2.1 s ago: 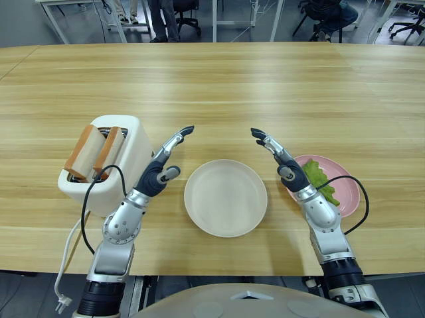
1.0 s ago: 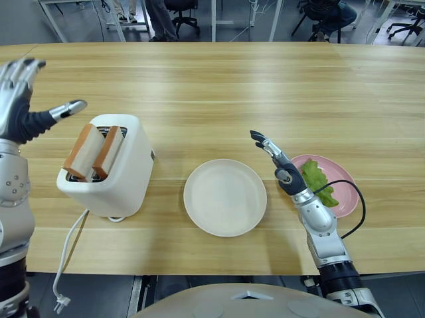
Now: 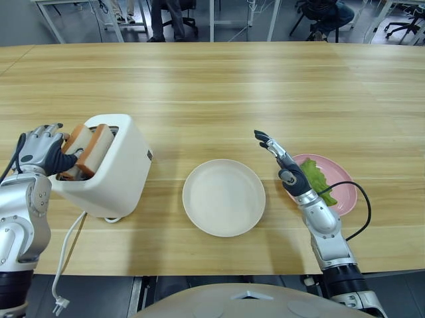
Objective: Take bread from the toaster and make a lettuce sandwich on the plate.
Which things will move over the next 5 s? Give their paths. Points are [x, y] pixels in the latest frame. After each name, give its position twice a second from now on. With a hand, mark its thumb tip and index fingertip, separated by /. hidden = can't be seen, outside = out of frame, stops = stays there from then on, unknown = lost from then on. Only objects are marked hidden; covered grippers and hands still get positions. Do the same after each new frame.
bread slice: [78, 152] [84, 135] [115, 117] [164, 108] [218, 174] [230, 193] [231, 195] stops
bread slice: [96, 152] [105, 154] [106, 153] [106, 153] [108, 154] [108, 154] [108, 153] [110, 152] [113, 150] [113, 150] [127, 125]
green lettuce leaf: [315, 183] [315, 183] [315, 183] [315, 183] [322, 179] [307, 168] [286, 156] [260, 157] [227, 177] [218, 196] [218, 196]
pink plate: [320, 185] [322, 186] [323, 186] [322, 185] [330, 180] [335, 179] [338, 181] [340, 182] stops
left robot hand: [82, 151]/[68, 136] [85, 130]/[70, 116] [105, 112]/[88, 100] [144, 104]/[127, 95] [207, 163]/[196, 154] [213, 168]/[197, 143] [203, 156]/[179, 111] [179, 149]/[149, 100] [135, 150]/[101, 121] [132, 155]/[104, 136] [135, 128]/[111, 109]
right robot hand: [281, 174]/[254, 132] [282, 172]/[259, 129] [293, 181]/[281, 140] [311, 197]/[313, 161] [316, 194]/[324, 174] [305, 181]/[311, 164] [291, 166]/[293, 150] [269, 165]/[267, 149] [234, 184]/[230, 170] [226, 215]/[218, 184] [232, 213]/[225, 179]

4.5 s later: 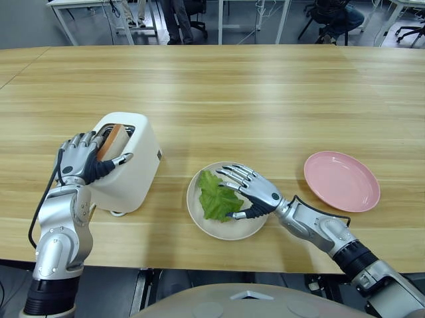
bread slice: [113, 150] [127, 125] [142, 100] [160, 104] [178, 122] [184, 129] [191, 137] [204, 151] [219, 168] [234, 185] [232, 191]
green lettuce leaf: [218, 196] [218, 196] [217, 196] [218, 194] [219, 192] [224, 194] [230, 196] [228, 198] stops
left robot hand: [132, 155]/[104, 136] [135, 128]/[111, 109] [139, 100]/[118, 82] [154, 103]/[138, 87] [174, 120]/[160, 105] [181, 125]/[169, 112] [187, 133]/[176, 119] [202, 145]/[192, 132] [217, 158]/[211, 147] [232, 171]/[229, 161] [231, 178]/[227, 166]
right robot hand: [226, 215]/[218, 184] [232, 213]/[225, 179] [238, 211]/[231, 173] [235, 210]/[230, 180] [235, 200]/[231, 185] [241, 196]/[237, 183] [247, 196]/[243, 176] [249, 204]/[243, 164] [253, 228]/[236, 182] [257, 252]/[230, 199] [246, 238]/[225, 196]

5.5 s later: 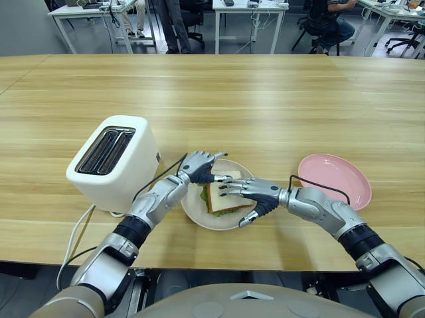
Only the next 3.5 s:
bread slice: [227, 192] [227, 191] [228, 191] [227, 186] [224, 165] [220, 144] [228, 135] [230, 135]
bread slice: [228, 191] [229, 189] [229, 188] [229, 183] [226, 162] [222, 141] [228, 129] [232, 131]
green lettuce leaf: [223, 195] [222, 193] [222, 191] [221, 186] [218, 165] [216, 144] [223, 134] [225, 134]
beige plate: [221, 194] [221, 193] [221, 193] [221, 188] [218, 166] [216, 145] [223, 134] [226, 134]
pink plate: [335, 182] [339, 184] [343, 186] [345, 187] [342, 184] [339, 181] [351, 185] [353, 187]
left robot hand: [232, 178]/[228, 154] [224, 201]/[223, 184] [216, 224]/[218, 214] [210, 237]/[214, 232] [210, 207]/[214, 202] [210, 176]/[213, 171] [210, 148]/[212, 129] [175, 159]/[182, 100]
right robot hand: [239, 226]/[220, 195] [246, 232]/[232, 211] [252, 238]/[244, 227] [255, 237]/[252, 234] [244, 208]/[241, 203] [233, 178]/[230, 172] [231, 142]/[230, 124] [308, 150]/[274, 97]

